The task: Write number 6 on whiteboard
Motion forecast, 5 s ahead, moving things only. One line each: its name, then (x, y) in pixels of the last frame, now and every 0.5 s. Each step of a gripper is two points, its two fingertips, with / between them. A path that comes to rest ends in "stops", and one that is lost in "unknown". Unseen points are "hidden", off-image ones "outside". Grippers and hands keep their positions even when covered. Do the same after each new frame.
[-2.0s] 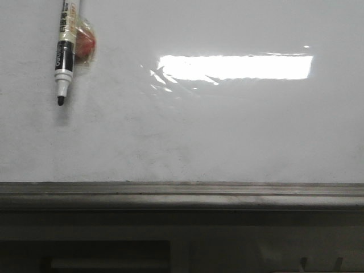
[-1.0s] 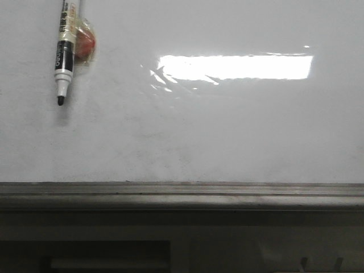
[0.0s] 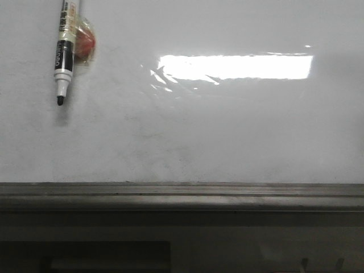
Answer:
black and white marker with taped red magnet: (68, 35) (68, 35) (68, 35) (80, 27) (123, 41) (187, 68) (190, 58) (195, 57) hidden (289, 86) (275, 61)
left gripper: outside (2, 14)/(0, 26) (97, 36)/(51, 55) (92, 48)/(59, 56) (119, 78)/(91, 78) (169, 118)/(139, 114) (180, 102)/(145, 100) (189, 98)/(141, 97) outside outside outside
right gripper: outside outside outside outside outside (247, 0)/(249, 47) (196, 28)/(226, 49) (199, 27)/(226, 44) outside (293, 72)/(304, 78) (278, 45)/(292, 53)

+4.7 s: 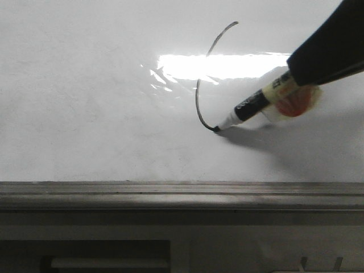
black and white marker with taped red magnet: (289, 86) (265, 43) (274, 22) (250, 30) (250, 32) (251, 33) (251, 33) (47, 1) (69, 20) (89, 36) (88, 36)
left gripper: outside outside outside (175, 20)/(128, 14) (200, 60)/(164, 55) (215, 84)/(187, 80) (179, 55)/(159, 52) (73, 5)/(54, 13) (80, 39)/(60, 45) (100, 71)/(81, 74) outside
right gripper: (293, 72)/(304, 78) (268, 27)/(283, 35) (291, 4)/(309, 10) (263, 10)/(283, 16) (264, 11)/(285, 17) (265, 11)/(287, 17) (266, 10)/(288, 16) outside outside outside outside

